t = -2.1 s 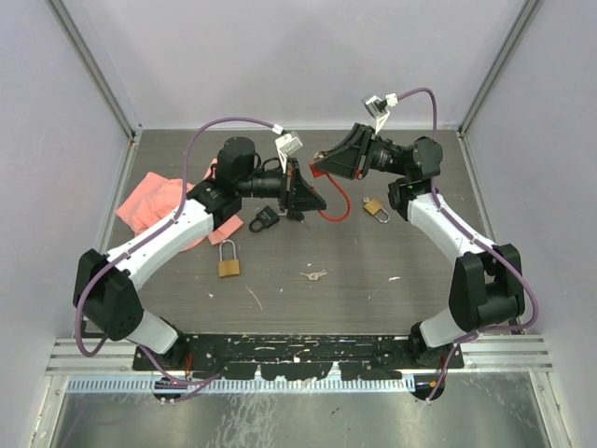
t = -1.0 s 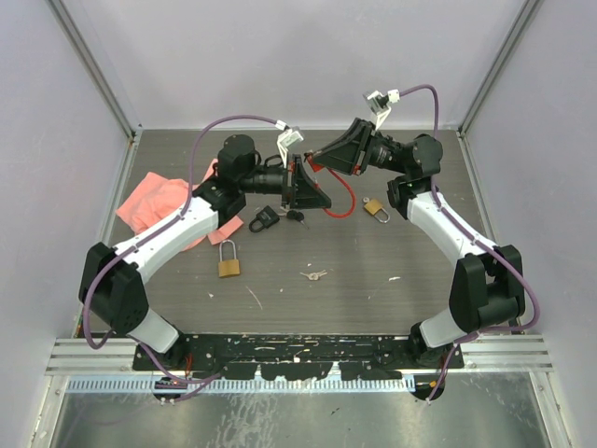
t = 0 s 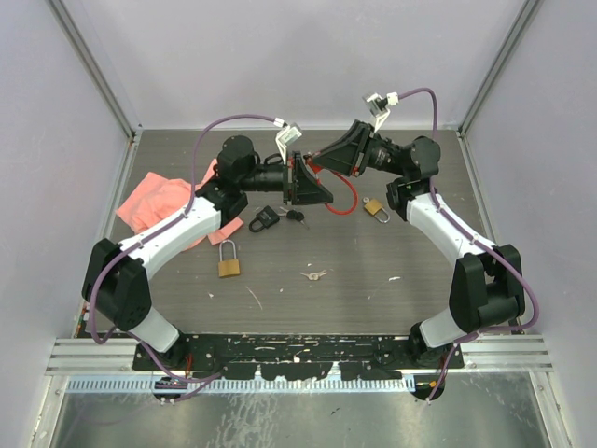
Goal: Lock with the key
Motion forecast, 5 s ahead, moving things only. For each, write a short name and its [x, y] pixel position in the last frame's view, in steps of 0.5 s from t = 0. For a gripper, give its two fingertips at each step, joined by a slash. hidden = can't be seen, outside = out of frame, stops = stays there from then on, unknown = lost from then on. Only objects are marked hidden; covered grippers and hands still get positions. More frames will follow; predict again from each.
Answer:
robot's left gripper: [333, 197]/[333, 198] [333, 197]/[333, 198] [334, 197]/[334, 198] [334, 196]/[335, 197] [334, 192]/[335, 193] [333, 192]/[333, 192] [328, 189]/[328, 190] [331, 183]/[331, 184] [335, 179]/[335, 180] [334, 174]/[335, 175] [331, 180]/[331, 181]

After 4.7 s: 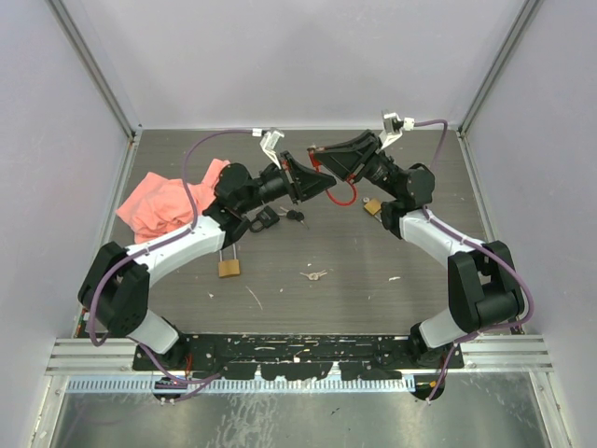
red cable padlock: [332, 176] [327, 179] [326, 178] [327, 175] [323, 177] [317, 178] [312, 184] [304, 210] [305, 222] stops
small metal key: [312, 147] [311, 149] [313, 147] [318, 144] [315, 145] [309, 147] [308, 155] [311, 185] [316, 201] stops
robot's left gripper: [332, 176]/[333, 177] [328, 180]/[329, 180] [325, 173]/[325, 174] [329, 167]/[330, 168] [325, 172]/[326, 173] [318, 174]/[319, 175] [315, 179]/[316, 181] [306, 210]/[307, 211] [307, 223]/[308, 225] stops
robot's right gripper: [314, 153]/[314, 150] [312, 154]/[313, 151] [314, 152]/[315, 147] [316, 148]/[317, 144] [315, 154]/[316, 148] [312, 159]/[314, 150] [331, 157]/[334, 141] [337, 157]/[347, 143] [322, 193]/[332, 188] [320, 199]/[326, 196] [320, 202]/[325, 200]

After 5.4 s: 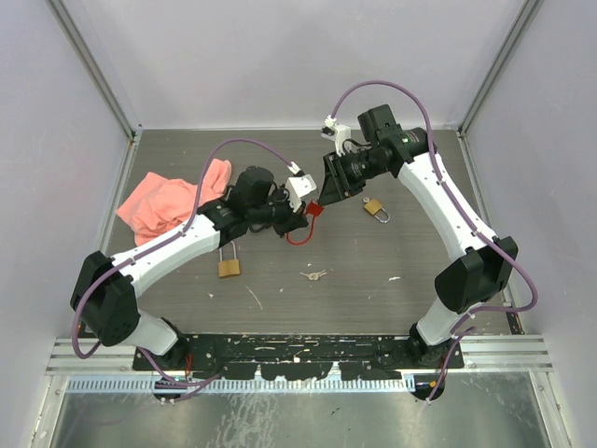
small metal key: [319, 202] [320, 202] [318, 204] [316, 206] [315, 207] [319, 214] [323, 216] [322, 212] [329, 215] [327, 206] [328, 209]
robot's left gripper: [307, 222]/[308, 223] [308, 222]/[309, 223] [308, 223]/[309, 225] [306, 226]/[307, 227] [312, 234]/[312, 236] [313, 241]/[313, 242] [314, 242]/[314, 243] [314, 241]/[313, 242] stops
robot's right gripper: [320, 204]/[325, 201] [319, 203]/[324, 200] [319, 202]/[321, 201] [319, 206]/[320, 204] [319, 209]/[319, 208] [323, 217]/[323, 216] [328, 221]/[327, 220] [324, 212]/[324, 212] [331, 218]/[331, 218] [337, 212]/[333, 196] [348, 216]/[349, 190]

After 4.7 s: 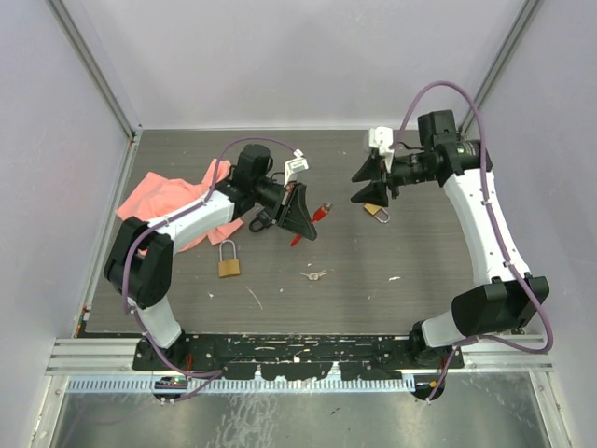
red cable padlock: [310, 225] [312, 229] [311, 229] [311, 230] [309, 233] [307, 245] [306, 251] [306, 252] [308, 253] [311, 255] [315, 257]
small metal key: [327, 206] [329, 211] [329, 212] [329, 212] [327, 216] [327, 233] [327, 241] [327, 240] [330, 240] stops
robot's left gripper: [316, 237]/[316, 237] [318, 241]/[318, 241] [318, 242]/[317, 243] [318, 243]/[318, 244] [317, 245]/[316, 246] [311, 264]/[310, 265] [310, 265]/[310, 266] [310, 266]/[309, 266] [312, 266]/[311, 267] [317, 261]/[315, 262] [320, 257]/[314, 260]
robot's right gripper: [350, 200]/[351, 181] [342, 225]/[341, 197] [331, 215]/[330, 202] [329, 201]/[329, 200] [335, 195]/[335, 173] [345, 229]/[342, 208] [335, 244]/[331, 231] [330, 242]/[329, 237] [331, 240]/[331, 240] stops

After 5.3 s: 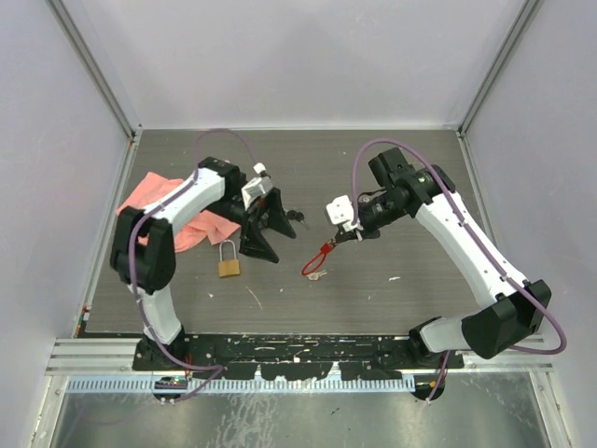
red cable padlock: [317, 259] [319, 254] [319, 243] [315, 236] [313, 233] [312, 232] [312, 233] [311, 240] [308, 243] [302, 240] [295, 238]
small metal key: [333, 243] [334, 239] [336, 228] [333, 222] [331, 219] [330, 219] [330, 221] [332, 226] [331, 228] [326, 225] [319, 224]
robot's left gripper: [296, 239]/[280, 261] [305, 191]/[288, 230] [308, 183]/[293, 219] [286, 158]/[267, 214] [265, 188]/[280, 210] [310, 217]/[321, 254] [319, 216]/[329, 239] [330, 227]/[331, 232] [330, 236]/[329, 240] [324, 226]/[324, 232] [309, 234]/[310, 238]
robot's right gripper: [336, 240]/[336, 239] [338, 236]/[338, 235] [339, 228]/[339, 227] [336, 221]/[336, 220] [336, 218]/[336, 217] [333, 217]/[333, 216] [333, 218]/[333, 218] [333, 223]/[333, 222] [334, 228]/[334, 228] [331, 219]/[331, 218] [335, 210]/[335, 210]

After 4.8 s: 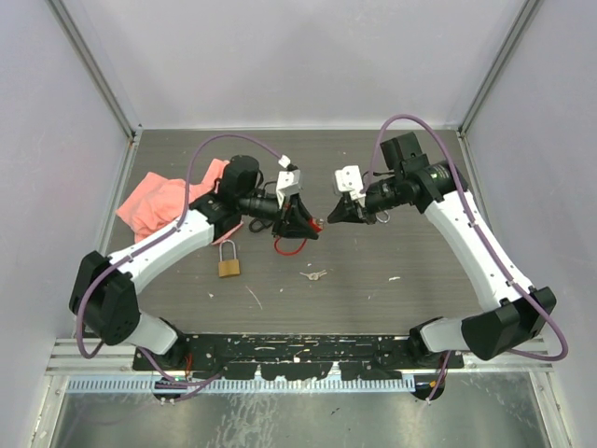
red cable padlock: [298, 236] [290, 243] [285, 247] [287, 247] [289, 246] [290, 244] [291, 243] [288, 237] [278, 254] stops
small metal key: [321, 222] [314, 229] [310, 235] [310, 235] [312, 232] [314, 231] [316, 230] [314, 227] [307, 242] stops
robot's left gripper: [318, 229]/[318, 234] [303, 240]/[304, 245] [307, 242]/[307, 247] [308, 242]/[308, 247] [310, 238]/[309, 243] [309, 233]/[309, 239] [311, 239]/[310, 243] [309, 233]/[309, 238] [301, 247]/[301, 252] [293, 250]/[294, 255] [298, 248]/[298, 252]
robot's right gripper: [330, 219]/[330, 218] [333, 226]/[332, 205] [317, 237]/[314, 220] [308, 234]/[308, 232] [312, 228]/[312, 228] [315, 226]/[315, 225] [317, 226]/[317, 226] [317, 223]/[317, 222] [326, 223]/[326, 213] [323, 244]/[323, 222] [307, 245]/[306, 227]

